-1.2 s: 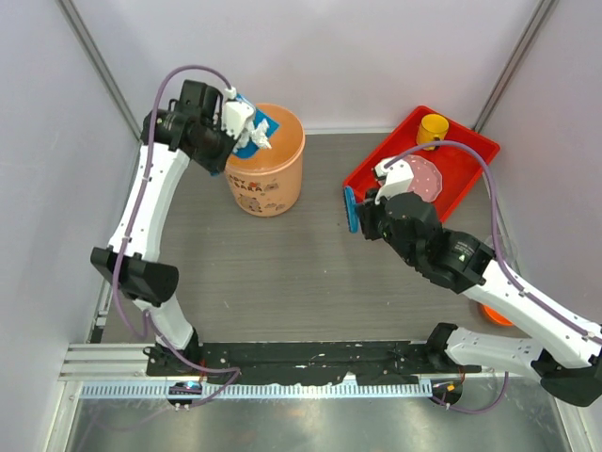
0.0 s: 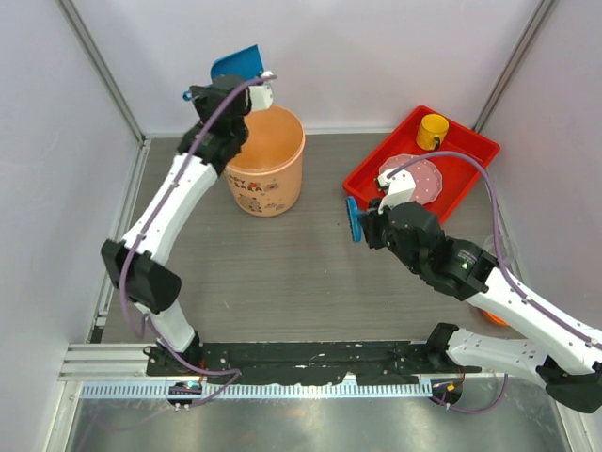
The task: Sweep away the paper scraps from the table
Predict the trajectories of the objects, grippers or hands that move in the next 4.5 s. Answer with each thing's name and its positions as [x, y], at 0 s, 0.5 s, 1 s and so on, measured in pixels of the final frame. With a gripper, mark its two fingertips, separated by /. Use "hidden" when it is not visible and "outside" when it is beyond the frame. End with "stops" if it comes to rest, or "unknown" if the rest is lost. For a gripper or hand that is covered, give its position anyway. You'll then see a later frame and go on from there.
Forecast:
blue dustpan: [232, 72] [243, 215] [250, 271] stops
blue hand brush: [359, 218] [357, 219] [350, 222] [324, 238] [272, 266] stops
robot's left gripper: [196, 92]/[198, 95] [209, 263]/[211, 265] [219, 289]/[221, 291] [219, 265]/[236, 290] [171, 254]/[202, 267] [169, 251]/[201, 261] [175, 243]/[206, 254] [174, 232]/[207, 234] [171, 223]/[203, 219] [175, 224]/[206, 221]
robot's right gripper: [361, 218]/[364, 217] [356, 219]/[359, 218] [352, 220]/[355, 219] [332, 229]/[334, 227] [277, 267]/[278, 265] [255, 303]/[257, 272] [258, 316]/[258, 278] [369, 208]/[400, 202] [419, 223]/[452, 233] [420, 222]/[452, 232]

